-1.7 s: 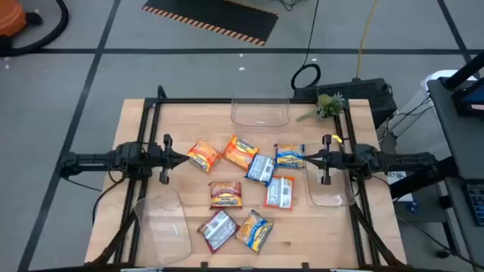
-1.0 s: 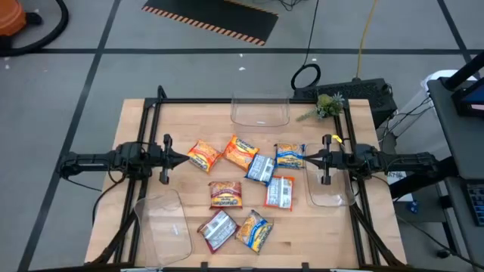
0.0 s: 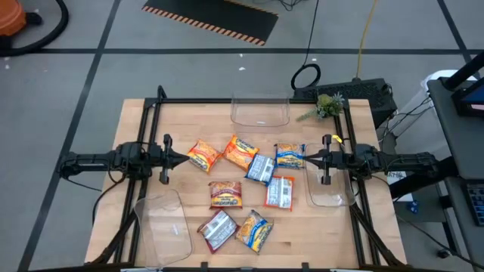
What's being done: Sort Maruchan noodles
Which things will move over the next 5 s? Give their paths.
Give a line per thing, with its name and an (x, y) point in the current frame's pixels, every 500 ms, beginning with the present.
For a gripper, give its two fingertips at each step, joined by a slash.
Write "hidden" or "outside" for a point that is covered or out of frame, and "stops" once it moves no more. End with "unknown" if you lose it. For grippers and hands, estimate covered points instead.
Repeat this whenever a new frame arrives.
robot's right gripper: (302, 159)/(302, 159) (302, 159)/(302, 159) (302, 159)/(302, 159) (302, 159)/(302, 159) (302, 159)/(302, 159) (302, 159)/(302, 159) (304, 153)/(304, 153) (303, 137)/(303, 137) (286, 127)/(286, 127) (282, 135)/(282, 135) (277, 145)/(277, 145)

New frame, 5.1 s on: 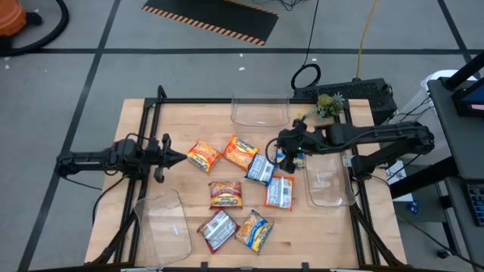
robot's left gripper: (187, 157)/(187, 158) (185, 152)/(185, 153) (201, 155)/(201, 156) (211, 156)/(210, 159) (209, 150)/(208, 160) (209, 150)/(208, 159) (211, 148)/(210, 158) stops
robot's right gripper: (277, 147)/(277, 147) (275, 156)/(276, 153) (274, 164)/(276, 159) (270, 169)/(271, 160) (268, 170)/(268, 160) (274, 168)/(274, 158) (275, 169)/(275, 158) (272, 168)/(272, 159) (270, 167)/(270, 163) (269, 162)/(269, 161) (270, 153)/(270, 153)

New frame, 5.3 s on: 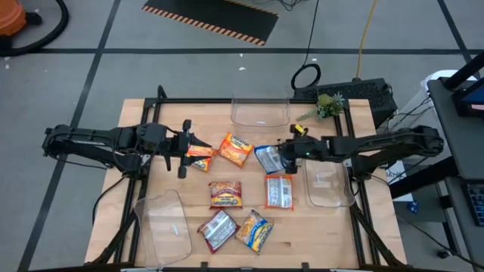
blue noodle packet: (270, 159) (275, 145) (272, 142) (271, 148) (270, 151) (270, 151) (270, 151) (270, 138) (269, 115) (269, 93) (248, 71)
robot's left gripper: (212, 147)/(211, 157) (214, 140)/(214, 150) (232, 139)/(233, 149) (247, 135)/(250, 156) (259, 138)/(260, 157) (262, 139)/(264, 155) (263, 147)/(263, 153) (263, 147)/(263, 153) (257, 125)/(260, 131) (263, 96)/(266, 102) (243, 76)/(248, 80)
robot's right gripper: (276, 146)/(276, 146) (285, 133)/(285, 133) (282, 133)/(282, 133) (282, 138)/(282, 138) (282, 141)/(282, 141) (282, 141)/(282, 141) (282, 141)/(282, 141) (282, 141)/(284, 139) (299, 129)/(302, 125) (301, 136)/(304, 131) (303, 140)/(305, 135)

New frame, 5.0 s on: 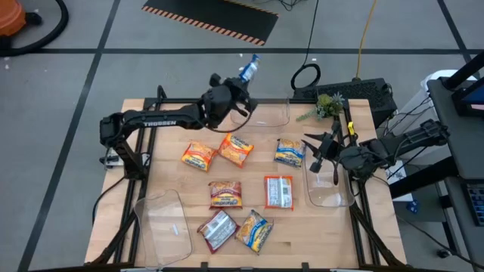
blue noodle packet: (248, 71) (247, 79) (246, 87) (247, 94) (246, 99) (242, 98) (244, 99) (245, 102) (247, 106) (253, 116) (253, 117)
robot's left gripper: (243, 76)/(248, 80) (242, 84)/(247, 87) (241, 93)/(246, 95) (242, 99)/(247, 102) (240, 103)/(245, 105) (238, 104)/(243, 106) (239, 105)/(244, 107) (239, 106)/(245, 109) (243, 106)/(252, 111) (253, 107)/(260, 114) (247, 112)/(250, 122)

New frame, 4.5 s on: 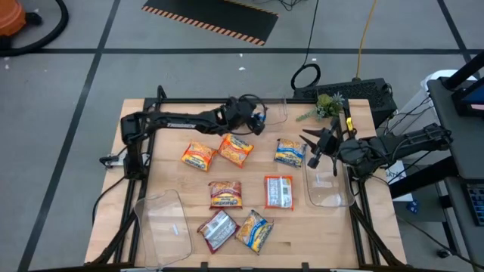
robot's left gripper: (253, 107)/(260, 114) (247, 112)/(250, 122) (220, 110)/(224, 119) (212, 115)/(216, 125) (213, 119)/(216, 128) (209, 125)/(213, 135) (208, 128)/(212, 137) (209, 132)/(212, 141) (209, 132)/(212, 141) (211, 128)/(215, 137) (214, 126)/(217, 135)
robot's right gripper: (301, 135)/(303, 131) (297, 143)/(299, 138) (286, 151)/(288, 147) (267, 152)/(268, 148) (256, 158)/(257, 153) (253, 155)/(254, 148) (252, 152)/(253, 142) (250, 153)/(251, 144) (248, 151)/(249, 146) (249, 142)/(249, 142) (252, 137)/(252, 137)

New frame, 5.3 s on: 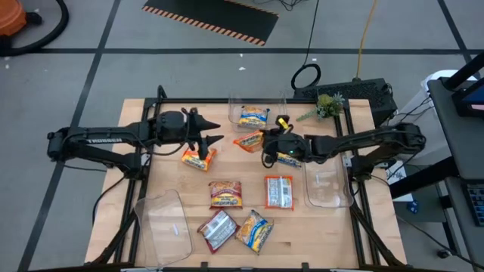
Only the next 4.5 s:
orange noodle packet: (251, 141) (254, 142) (256, 143) (256, 143) (256, 142) (256, 142) (258, 142) (259, 143) stops
robot's left gripper: (222, 127)/(225, 137) (234, 128)/(237, 139) (240, 129)/(243, 147) (247, 134)/(251, 150) (250, 137)/(252, 148) (251, 139)/(252, 145) (251, 139)/(252, 145) (251, 141)/(252, 147) stops
robot's right gripper: (260, 130)/(260, 130) (263, 131)/(263, 131) (265, 131)/(265, 131) (264, 133)/(264, 133) (264, 132)/(264, 132) (264, 132)/(264, 132) (267, 131)/(267, 130) (279, 144)/(282, 135) (272, 151)/(275, 139) (266, 150)/(268, 140)

